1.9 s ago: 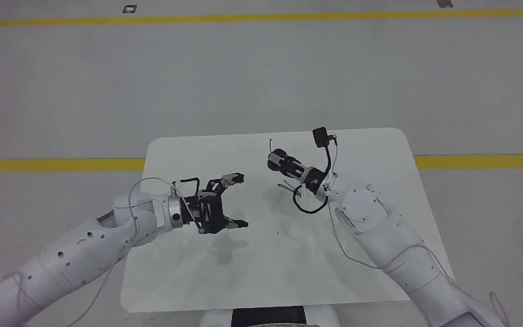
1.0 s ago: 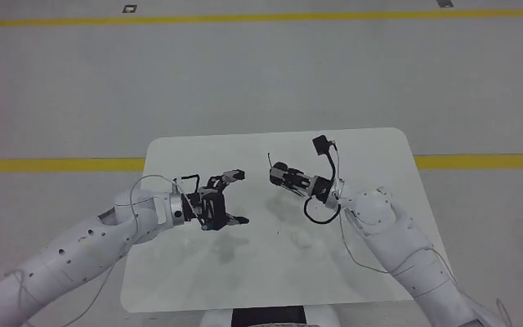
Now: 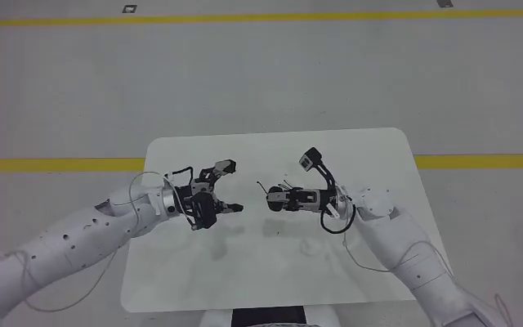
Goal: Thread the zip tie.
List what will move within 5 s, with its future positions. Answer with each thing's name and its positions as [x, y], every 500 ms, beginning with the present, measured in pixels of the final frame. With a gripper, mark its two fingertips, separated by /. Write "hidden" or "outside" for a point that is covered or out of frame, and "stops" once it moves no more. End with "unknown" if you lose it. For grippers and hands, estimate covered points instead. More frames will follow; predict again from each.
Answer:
black zip tie: [268, 195] [262, 207] [260, 208] [258, 208] [258, 207] [258, 207] [258, 208] stops
robot's left gripper: [234, 160]/[242, 210] [236, 159]/[245, 207] [240, 164]/[247, 205] [248, 181]/[250, 192] [250, 186]/[251, 191] [251, 187]/[252, 192] [252, 190]/[252, 191] [252, 191]/[252, 191] [253, 195]/[253, 196] stops
robot's right gripper: [266, 198]/[266, 198] [261, 212]/[261, 212] [258, 210]/[258, 210] [257, 211]/[257, 211] [256, 209]/[256, 209] [256, 209]/[256, 209] [256, 209]/[256, 209] [261, 202]/[256, 212] [257, 203]/[256, 207] [256, 205]/[255, 207] [255, 206]/[254, 207]

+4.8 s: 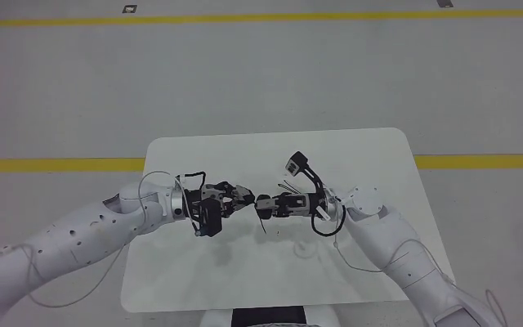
black zip tie: [259, 215] [261, 205] [264, 191] [265, 178] [269, 167] [267, 160] [266, 156] [267, 155] [270, 151] stops
robot's left gripper: [255, 197]/[255, 198] [255, 196]/[255, 197] [240, 165]/[247, 208] [240, 164]/[249, 215] [236, 157]/[247, 209] [232, 154]/[246, 209] [231, 157]/[250, 209] [240, 161]/[263, 197] [239, 158]/[261, 183] [240, 163]/[258, 173] [245, 170]/[256, 166]
robot's right gripper: [255, 205]/[255, 207] [254, 207]/[254, 207] [263, 181]/[263, 181] [264, 172]/[264, 172] [271, 156]/[271, 156] [270, 152]/[270, 152] [267, 148]/[267, 148] [265, 145]/[265, 145] [266, 143]/[267, 143] [275, 140]/[275, 140] [276, 141]/[276, 141]

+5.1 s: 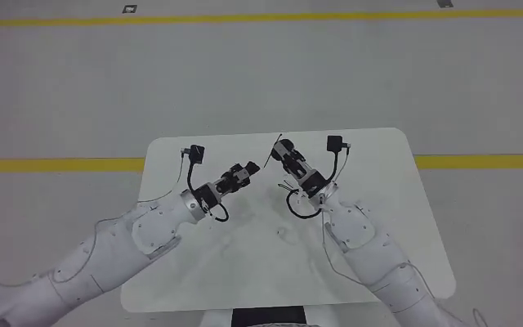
black zip tie: [272, 150] [272, 151] [268, 153] [263, 155] [261, 157] [262, 158] [262, 158] [261, 158] [261, 157] [255, 161] [253, 170]
robot's left gripper: [246, 172]/[256, 166] [248, 174]/[257, 165] [251, 169]/[257, 158] [253, 170]/[259, 159] [252, 169]/[260, 159] [256, 165]/[261, 157] [258, 163]/[261, 158] [259, 162]/[261, 159] [260, 160]/[260, 160] [257, 162]/[257, 162] [253, 173]/[253, 173]
robot's right gripper: [275, 142]/[275, 142] [275, 142]/[275, 143] [272, 144]/[272, 144] [267, 147]/[267, 147] [265, 149]/[265, 149] [268, 148]/[268, 148] [268, 148]/[268, 149] [267, 149]/[267, 149] [266, 149]/[266, 149] [275, 144]/[278, 154] [280, 149]/[279, 162]

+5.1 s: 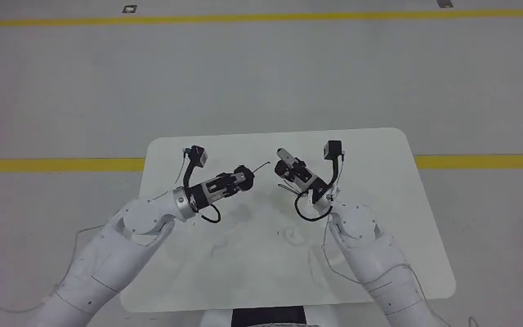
black zip tie: [253, 172] [249, 181] [248, 185] stops
robot's left gripper: [253, 173]/[254, 173] [246, 183]/[246, 183] [243, 185]/[243, 184] [242, 193]/[242, 193] [242, 193]/[242, 193] [242, 193]/[242, 193] [242, 193]/[242, 193] [242, 193]/[242, 193] [242, 193]/[242, 193] [245, 199]/[236, 182] [245, 203]/[231, 180]
robot's right gripper: [280, 149]/[279, 162] [289, 152]/[268, 175] [284, 164]/[263, 190] [284, 168]/[262, 198] [286, 166]/[264, 197] [269, 174]/[259, 189] [266, 178]/[260, 187] [264, 182]/[264, 183] stops

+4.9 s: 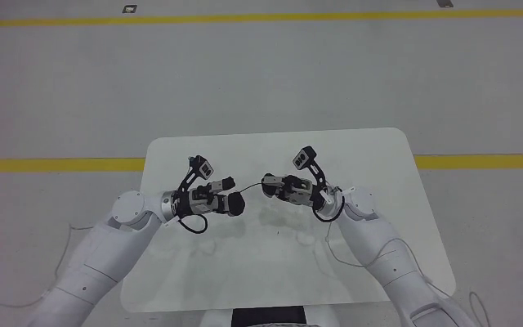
black zip tie: [247, 189] [246, 183] [240, 187] [240, 191] [239, 195] [237, 196] [236, 196] [236, 197] [236, 197] [234, 195] [228, 185]
robot's left gripper: [245, 203]/[231, 181] [248, 205]/[236, 182] [249, 204]/[239, 183] [250, 198]/[247, 189] [250, 196]/[248, 190] [250, 196]/[249, 193] [250, 195]/[250, 194] [250, 195]/[250, 195] [250, 196]/[250, 195] [248, 194]/[248, 194] [243, 180]/[243, 180]
robot's right gripper: [262, 180]/[262, 180] [261, 175]/[261, 176] [255, 180]/[254, 180] [254, 183]/[254, 183] [253, 190]/[252, 190] [250, 191]/[250, 192] [250, 192]/[250, 192] [250, 193]/[250, 194] [250, 194]/[249, 194] [256, 186]/[254, 193] [276, 175]/[266, 199]

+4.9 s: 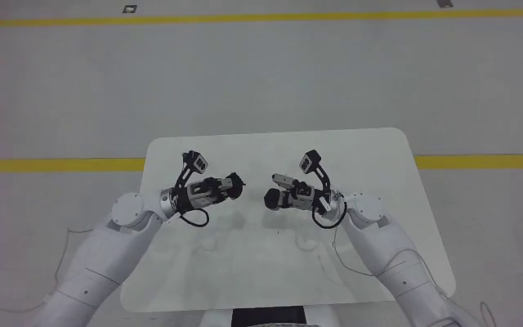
black zip tie: [228, 186] [226, 181] [224, 176] stops
robot's left gripper: [243, 181]/[243, 181] [241, 179]/[241, 179] [236, 168]/[236, 168] stops
robot's right gripper: [275, 175]/[265, 198] [276, 175]/[266, 199] [276, 175]/[266, 199] [271, 181]/[300, 189] [264, 193]/[302, 180] [263, 199]/[299, 179] [263, 214]/[293, 189] [264, 214]/[292, 186] [266, 209]/[293, 183] [273, 202]/[286, 190] [276, 199]/[289, 187]

